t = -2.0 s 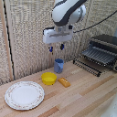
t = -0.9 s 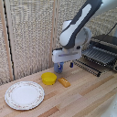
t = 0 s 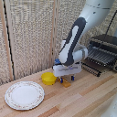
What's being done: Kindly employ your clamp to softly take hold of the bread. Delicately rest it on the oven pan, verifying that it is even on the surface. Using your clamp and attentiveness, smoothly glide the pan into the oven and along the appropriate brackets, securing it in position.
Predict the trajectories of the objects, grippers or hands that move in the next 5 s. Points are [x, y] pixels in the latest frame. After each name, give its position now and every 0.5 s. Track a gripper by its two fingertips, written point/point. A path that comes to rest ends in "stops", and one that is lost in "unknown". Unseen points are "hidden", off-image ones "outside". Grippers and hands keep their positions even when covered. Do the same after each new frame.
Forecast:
golden bread loaf: [64, 82] [64, 82] [65, 83] [66, 77] [66, 66] [66, 54] [70, 44] [79, 39] [88, 38] [95, 39] [97, 42]
gripper: [73, 79]/[64, 81] [72, 80]/[62, 82] [69, 81]/[63, 83] [70, 78]/[64, 79] [71, 65]/[64, 65] [70, 54]/[64, 54] [74, 45]/[67, 45] [83, 39]/[77, 39] [92, 37]/[86, 37] [100, 39]/[94, 38] [103, 42]/[98, 41]

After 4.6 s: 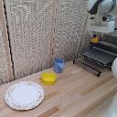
golden bread loaf: [97, 39] [97, 42] [97, 45] [95, 48] [94, 51] [93, 53] stops
gripper: [101, 40]/[96, 39] [102, 43]/[97, 42] [102, 46]/[97, 45] [100, 50]/[96, 49] [98, 52]/[94, 51] [98, 53]/[91, 52] [94, 45]/[86, 44] [95, 33]/[87, 33] [102, 27]/[92, 27] [108, 24]/[97, 25] [110, 25]/[98, 27]

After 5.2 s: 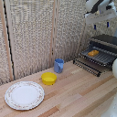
gripper: [109, 25]/[98, 28] [103, 27]/[92, 30] [101, 26]/[91, 32] [99, 28]/[90, 35] [99, 30]/[90, 37] [98, 32]/[91, 41] [92, 40]/[87, 48] [88, 47]/[85, 55] [87, 50]/[85, 58] [93, 51]/[90, 59] [98, 54]/[95, 62]

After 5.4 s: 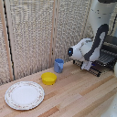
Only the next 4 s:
grey ribbed oven pan: [99, 55] [99, 55] [99, 55] [100, 55] [103, 53] [104, 52] [106, 52] [107, 51] [109, 50]
gripper: [100, 55]/[96, 64] [100, 57]/[96, 64] [99, 60]/[98, 63] [99, 59]/[98, 62] [99, 56]/[98, 59] [102, 55]/[101, 58] [102, 56]/[101, 59] [107, 55]/[106, 58] [109, 54]/[107, 57]

